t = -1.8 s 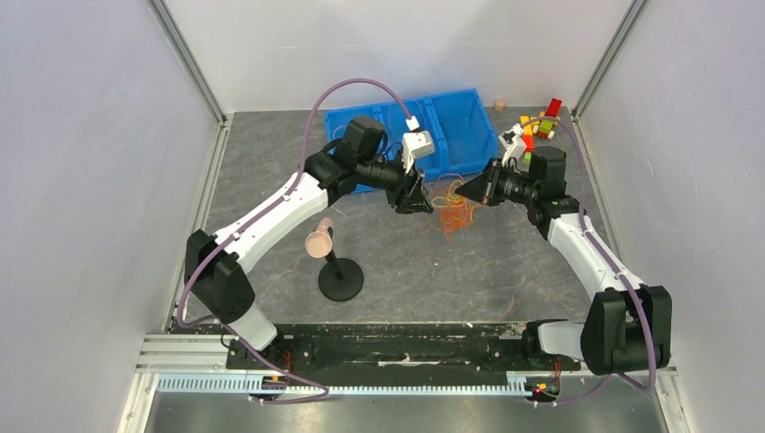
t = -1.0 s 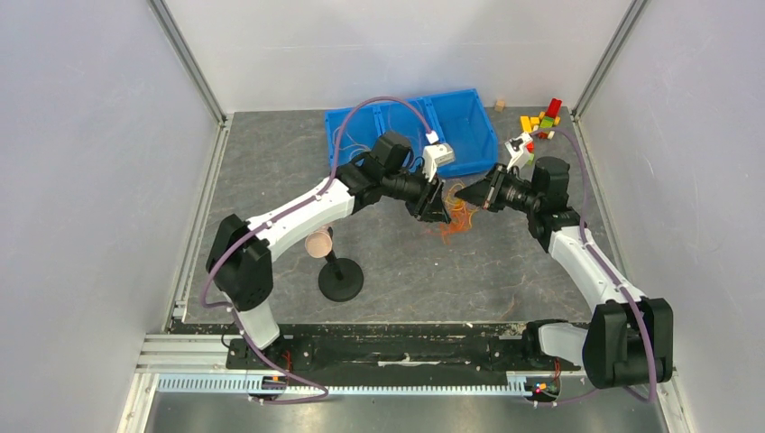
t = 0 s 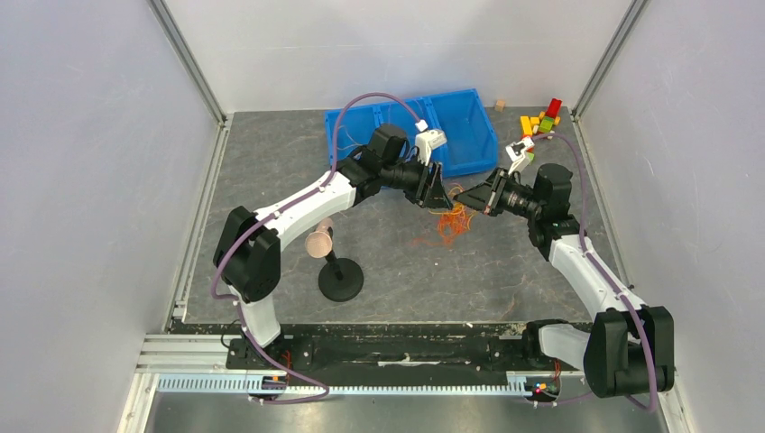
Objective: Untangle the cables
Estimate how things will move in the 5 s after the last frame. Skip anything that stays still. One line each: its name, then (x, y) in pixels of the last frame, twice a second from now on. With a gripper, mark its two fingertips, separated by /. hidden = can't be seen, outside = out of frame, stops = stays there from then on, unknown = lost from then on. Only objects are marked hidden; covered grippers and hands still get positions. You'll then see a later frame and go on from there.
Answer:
orange-red cable: (453, 219) (452, 221) (450, 225) (459, 227) (468, 193) (458, 140) (381, 123) (444, 115) (464, 127) (386, 85) (379, 78)
orange-red cable: (453, 222) (452, 225) (450, 230) (460, 238) (485, 245) (506, 245) (508, 251) stops
thin pink cable: (441, 228) (441, 231) (442, 237) (450, 237) (462, 236) (466, 240) stops
yellow cable: (452, 208) (451, 212) (451, 220) (459, 233) (490, 249) (499, 251) (505, 255) (504, 253) (501, 252) (510, 258) (515, 260)
robot's left gripper: (445, 201)/(452, 206) (450, 201)/(450, 201) (454, 205)/(454, 205) (457, 196)/(457, 196) (444, 109)/(444, 109) (412, 16)/(412, 16) (420, 31)/(420, 31) (434, 38)/(434, 38) (441, 27)/(441, 27) outside outside
robot's right gripper: (455, 197)/(455, 197) (455, 202)/(456, 202) (455, 207)/(458, 207) (467, 223)/(467, 223) (496, 241)/(496, 241) (503, 240)/(504, 240) (489, 242)/(508, 232) (453, 194)/(474, 169) (466, 204)/(470, 201) (493, 237)/(501, 233) (485, 232)/(503, 217)

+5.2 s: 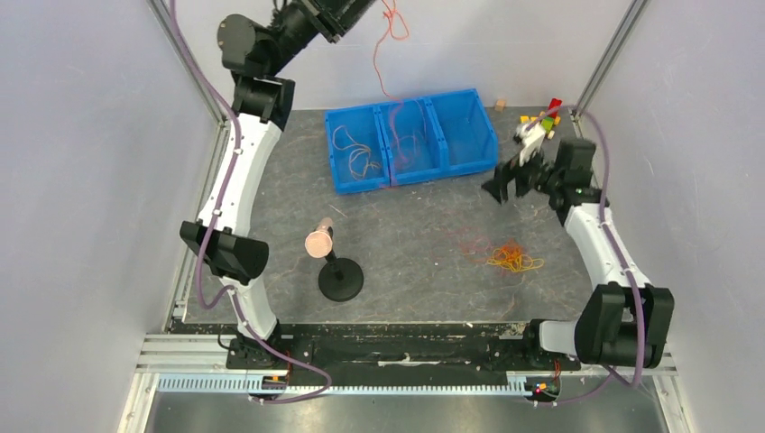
orange-red cable: (392, 84) (442, 99) (441, 105) (440, 106) (432, 117) (451, 95) (465, 87) (461, 103) (454, 129) stops
robot's left gripper: outside (450, 27)/(450, 27) (455, 23)/(455, 23) (449, 26)/(449, 26) (443, 32)/(443, 32) (363, 10)/(377, 20) (299, 39)/(315, 44) (285, 57)/(301, 60) (280, 62)/(296, 64) (281, 71)/(297, 72) (281, 100)/(301, 103)
robot's right gripper: (482, 185)/(505, 167) (485, 132)/(512, 112) (482, 134)/(509, 118) (441, 86)/(467, 63) (438, 45)/(449, 36) (470, 10)/(471, 9) (478, 4)/(479, 4) (460, 68)/(460, 68) (445, 134)/(450, 133) (450, 120)/(474, 110) (486, 216)/(503, 198)

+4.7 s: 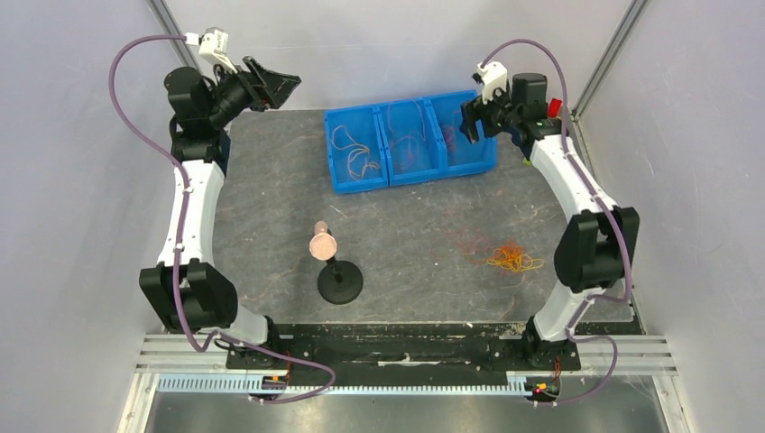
orange-red cable: (509, 252) (509, 252) (502, 234) (485, 186) (482, 103) (483, 81) (470, 129) (463, 146) stops
thin pink cable: (469, 243) (469, 243) (469, 243) (469, 243) (469, 243) (469, 243) (469, 243) (469, 243) (469, 243) (469, 243) (459, 229)
robot's left gripper: (279, 78)/(297, 78) (289, 112)/(309, 118) (291, 114)/(311, 121) (288, 111)/(310, 118) (287, 107)/(309, 115) (287, 106)/(309, 115) (287, 108)/(309, 115) (289, 115)/(311, 121) stops
robot's right gripper: (461, 129)/(485, 114) (498, 246)/(512, 227) (502, 251)/(503, 250) (484, 186)/(484, 186) (494, 87)/(494, 86) (496, 65)/(497, 65) (460, 106)/(480, 100) (504, 206)/(523, 182) (505, 260)/(517, 242) (457, 243)/(467, 229) (449, 236)/(449, 236)

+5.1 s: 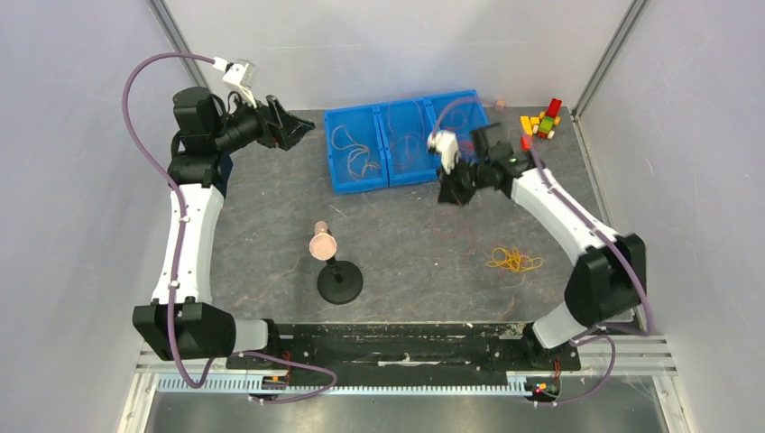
thin pink cable: (455, 225) (419, 139) (420, 158) (414, 156) (410, 152) (401, 139) (372, 106) (364, 94) (372, 98) (357, 96) (292, 73)
yellow cable: (515, 261) (449, 226) (431, 221) (430, 221) (429, 223) (428, 224) (425, 222) (437, 226) (449, 230) (461, 233) (472, 238)
robot's left gripper: (292, 116)/(313, 123) (367, 123)/(377, 149) (412, 120)/(420, 143) (421, 132)/(421, 132) (415, 126)/(415, 126) (410, 107)/(410, 107) (355, 16)/(355, 16) outside outside outside outside
robot's right gripper: (438, 201)/(438, 201) (426, 91)/(426, 90) (415, 110)/(415, 110) (421, 138)/(430, 117) (430, 220)/(447, 201) (418, 224)/(429, 210) (425, 225)/(429, 221) (439, 232)/(445, 227) (452, 238)/(460, 231) (468, 236)/(469, 235) (470, 242)/(481, 234)

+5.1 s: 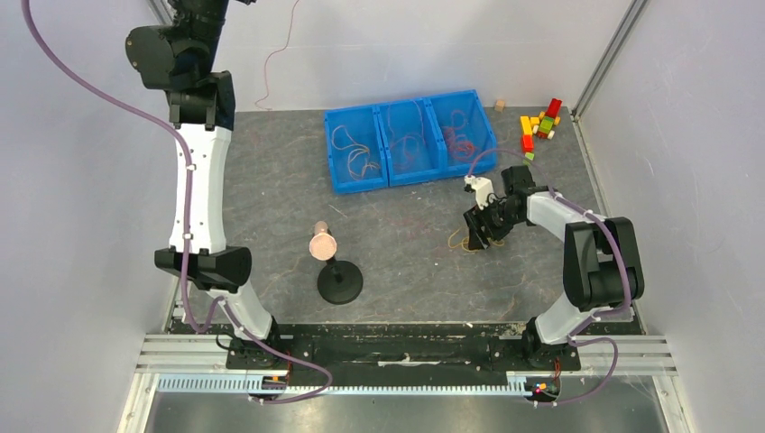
thin pink cable: (273, 66) (377, 95) (400, 113) (406, 105) (412, 96) (414, 93) (418, 107) (443, 104) (450, 116) (427, 115) (423, 131)
robot's left gripper: outside outside outside outside outside (369, 96)/(369, 96) (370, 124)/(382, 133) (317, 128)/(327, 138) (377, 86)/(385, 107) (413, 88)/(423, 108) (445, 116)/(445, 116)
robot's right gripper: (470, 247)/(484, 236) (463, 226)/(481, 210) (426, 97)/(448, 71) (380, 97)/(398, 77) (392, 80)/(392, 80) (448, 22)/(448, 22) (445, 32)/(445, 32) (454, 29)/(454, 29) (450, 33)/(451, 33) (429, 45)/(429, 45) (433, 42)/(433, 42)

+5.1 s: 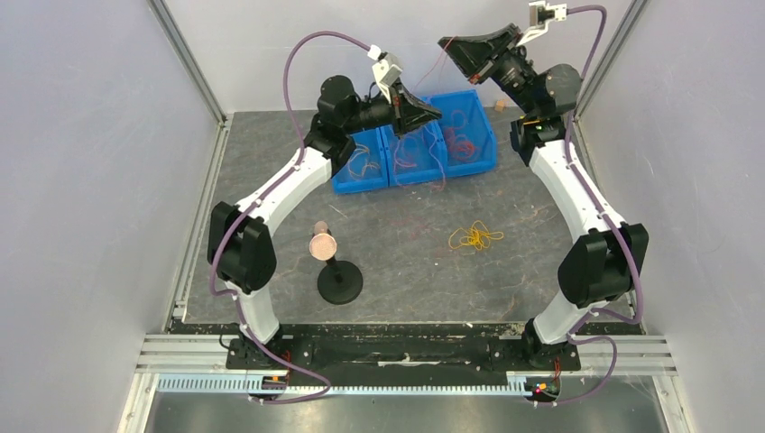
thin pink cable: (422, 135) (422, 131) (415, 124) (409, 133) (411, 139) (413, 144) stops
yellow cable: (476, 237) (476, 237) (476, 237) (476, 237) (476, 237) (476, 237) (476, 237) (476, 237) (476, 233) (470, 191) (461, 150)
robot's left gripper: (440, 112)/(440, 112) (429, 88)/(429, 88) (430, 82)/(430, 82) (410, 98)/(410, 98) (421, 99)/(422, 100) (400, 115)/(409, 130) (381, 94)/(393, 110) (326, 85)/(345, 100) (331, 130)/(348, 144) (329, 123)/(347, 139) (391, 139)/(401, 161)
robot's right gripper: (443, 39)/(443, 39) (453, 94)/(453, 94) (437, 120)/(449, 116) (444, 130)/(463, 126) (444, 135)/(463, 131) (444, 140)/(464, 135) (433, 138)/(453, 129) (458, 202)/(475, 182) (478, 243)/(490, 230) (490, 185)/(490, 185) (451, 150)/(452, 150)

